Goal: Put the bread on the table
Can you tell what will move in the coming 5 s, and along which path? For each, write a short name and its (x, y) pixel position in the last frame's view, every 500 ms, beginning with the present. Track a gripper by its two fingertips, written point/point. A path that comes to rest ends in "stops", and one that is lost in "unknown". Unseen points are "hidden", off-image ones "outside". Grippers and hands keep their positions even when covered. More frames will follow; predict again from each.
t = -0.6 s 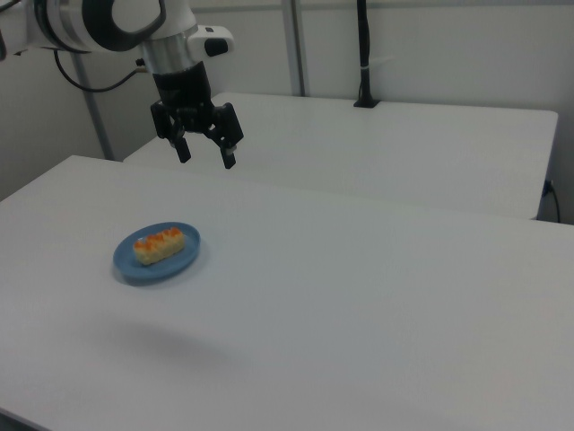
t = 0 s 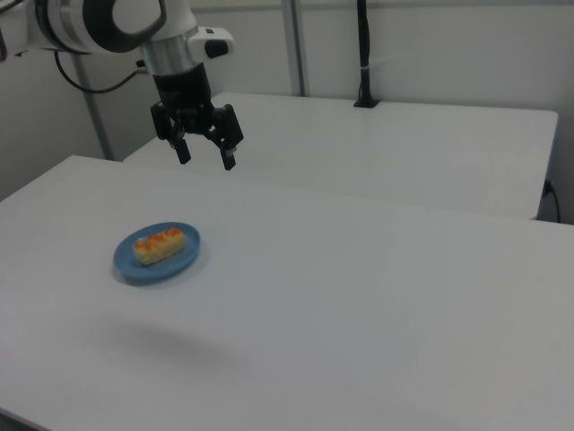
bread with orange topping: (160, 246) (160, 246) (160, 246) (160, 246) (160, 246) (160, 246) (160, 246) (160, 246) (161, 246) (181, 243) (201, 240)
gripper: (229, 168)/(188, 163) (228, 168)/(187, 163) (225, 169)/(185, 163) (226, 169)/(185, 163) (199, 188)/(162, 180) (175, 226)/(150, 213) (175, 244)/(155, 230) (170, 253)/(153, 238) (165, 248)/(158, 241) (167, 239)/(164, 237) (195, 230)/(191, 229)

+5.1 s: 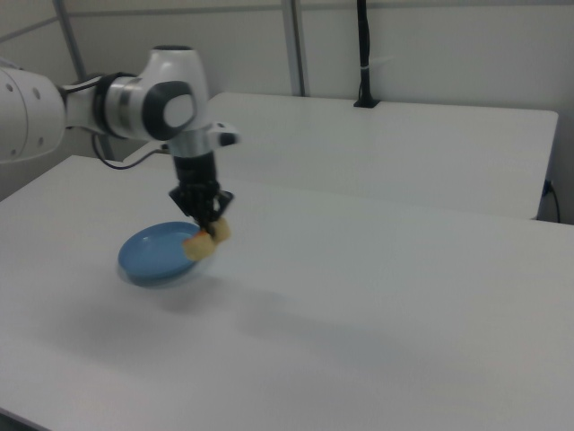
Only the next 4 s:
bread with orange topping: (206, 239) (266, 302) (325, 364) (348, 389) (348, 392) stops
gripper: (208, 236)/(204, 235) (259, 278)/(254, 277) (328, 345)/(323, 344) (360, 386)/(354, 385) (377, 392)/(347, 386) (381, 362)/(325, 345) (346, 296)/(300, 266) (277, 225)/(241, 197) (213, 170)/(177, 150)

